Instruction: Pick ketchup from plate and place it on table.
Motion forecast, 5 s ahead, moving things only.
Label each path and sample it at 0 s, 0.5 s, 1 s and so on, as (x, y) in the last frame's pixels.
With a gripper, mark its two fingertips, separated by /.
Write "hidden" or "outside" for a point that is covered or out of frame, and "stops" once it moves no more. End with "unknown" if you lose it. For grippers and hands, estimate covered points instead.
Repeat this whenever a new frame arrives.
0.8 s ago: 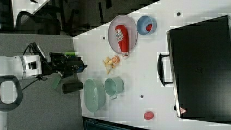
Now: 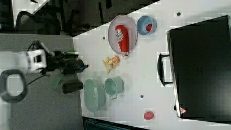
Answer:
red ketchup bottle: (123, 40) (123, 40) (123, 39) (122, 39) (122, 39) (121, 38) (121, 38) (115, 38) (97, 34) (107, 52) (122, 67)
black robot gripper: (88, 66)/(78, 56) (105, 58)/(97, 51) (120, 50)/(115, 47) (123, 45)/(118, 43) (125, 40)/(120, 39) (126, 38)/(121, 37) (125, 39)/(120, 38) (120, 39)/(115, 38) (103, 36)/(97, 35) (113, 55)/(107, 53) (127, 71)/(122, 69)

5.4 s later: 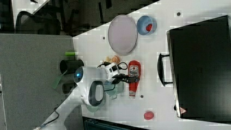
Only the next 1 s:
red ketchup bottle: (134, 76) (137, 77) (139, 78)
black robot gripper: (139, 80)/(134, 78) (131, 78)/(123, 73) (127, 77)/(116, 70)

